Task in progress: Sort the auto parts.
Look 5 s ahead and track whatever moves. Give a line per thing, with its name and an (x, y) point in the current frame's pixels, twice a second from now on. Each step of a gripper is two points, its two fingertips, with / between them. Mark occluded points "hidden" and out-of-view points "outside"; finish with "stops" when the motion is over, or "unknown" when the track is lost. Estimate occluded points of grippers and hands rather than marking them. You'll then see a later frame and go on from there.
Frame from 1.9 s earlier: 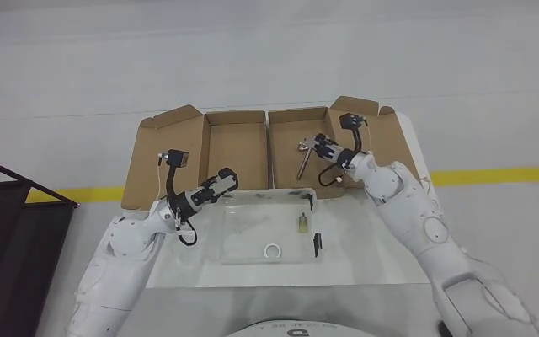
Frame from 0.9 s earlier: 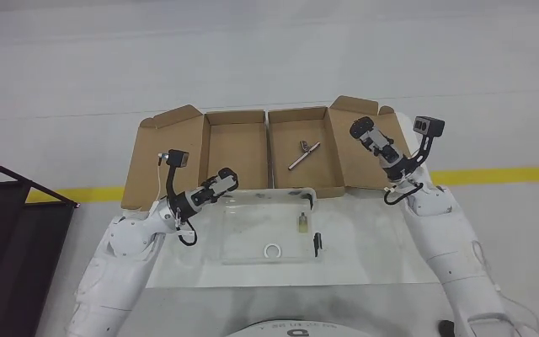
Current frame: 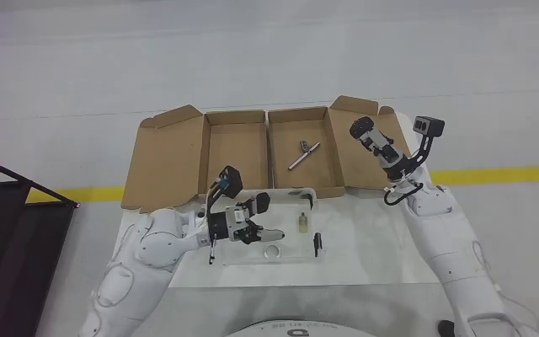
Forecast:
metal ring: (272, 252) (272, 252) (272, 252) (272, 252) (269, 247) (266, 242) (263, 237) (275, 224) (258, 202) (233, 186) (201, 172)
robot's left gripper: (267, 197)/(283, 236) (274, 189)/(300, 235) (271, 212)/(283, 244) (273, 220)/(282, 247) (268, 223)/(274, 247) (266, 221)/(272, 241) (261, 222)/(265, 232) (270, 219)/(271, 220) (262, 195)/(262, 196) (237, 180)/(237, 180) (211, 165)/(210, 165)

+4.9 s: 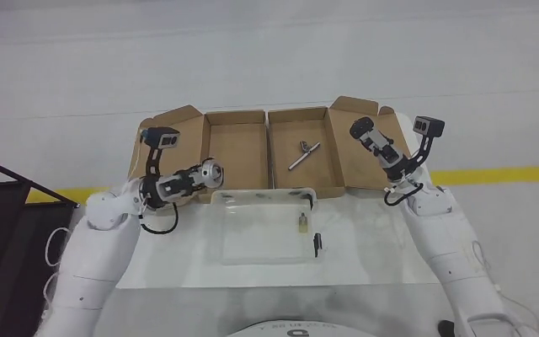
metal ring: (214, 175) (147, 158) (186, 158) (168, 144) (232, 153) hidden hidden hidden (225, 154) stops
robot's left gripper: (221, 169)/(221, 169) (162, 158)/(160, 158) (190, 151)/(189, 151) (169, 137)/(169, 138) (227, 148)/(228, 148) (227, 134)/(228, 134) (228, 152)/(229, 153) (221, 148)/(242, 166) (202, 142)/(237, 163) (184, 152)/(209, 172) (184, 152)/(209, 172)
robot's right gripper: (375, 132)/(357, 120) (375, 132)/(357, 120) (375, 132)/(357, 120) (375, 132)/(357, 120) (375, 132)/(357, 120) (375, 132)/(357, 120) (375, 132)/(357, 120) (375, 132)/(357, 120) (375, 132)/(357, 120) (314, 153)/(312, 142) (284, 197)/(287, 172)

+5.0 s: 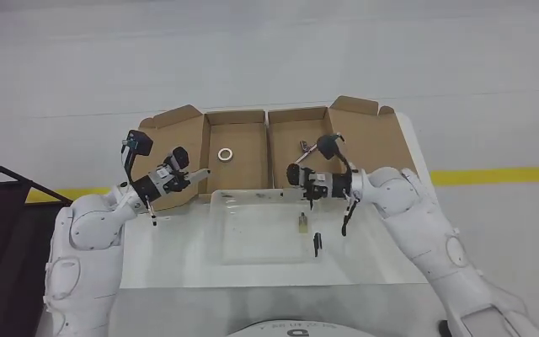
robot's right gripper: (284, 197)/(287, 172) (286, 237)/(297, 201) (282, 241)/(298, 205) (278, 246)/(294, 211) (275, 239)/(291, 206) (277, 243)/(295, 211) (273, 237)/(291, 208) (275, 230)/(285, 213) (271, 235)/(287, 199) (281, 245)/(292, 212) (286, 238)/(294, 216)

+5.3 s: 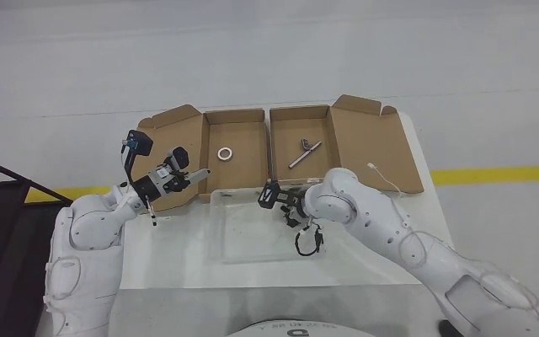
small brass-coloured part: hidden (294, 246) (294, 250) (294, 250) (293, 246) (291, 237) (293, 237) (293, 238) (292, 238) (290, 234) (286, 222)
robot's right gripper: (282, 222)/(285, 214) (283, 216)/(283, 215) (280, 242)/(286, 218) (286, 257)/(292, 215) (291, 252)/(296, 215) (289, 242)/(293, 214) (289, 246)/(291, 220) (285, 249)/(288, 215) (284, 247)/(286, 224) (283, 242)/(286, 224) (281, 225)/(282, 222)

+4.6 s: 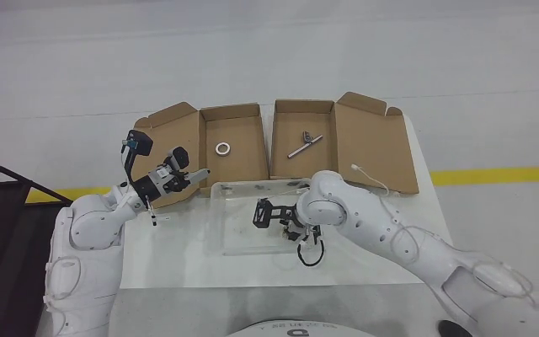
small brass-coloured part: (290, 233) (285, 219) (290, 195) (294, 199) (295, 183) (326, 162) (336, 147) (296, 152) (275, 143) (256, 149) (259, 128)
robot's right gripper: (283, 239)/(285, 226) (278, 222)/(279, 219) (285, 198)/(285, 195) (289, 202)/(289, 198) (296, 176)/(293, 173) (352, 117)/(345, 118) (342, 133)/(335, 134) (300, 141)/(296, 140) (277, 132)/(276, 130) (246, 143)/(248, 140) (269, 102)/(270, 101)

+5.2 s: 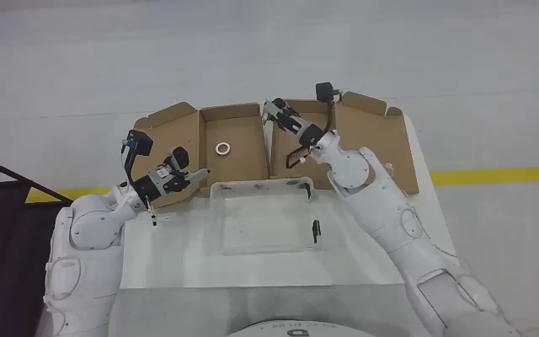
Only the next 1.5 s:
small brass-coloured part: (266, 113) (251, 140) (245, 152) (244, 160)
robot's right gripper: (266, 102)/(268, 103) (243, 137)/(246, 137) (239, 139)/(244, 139) (232, 135)/(245, 135)

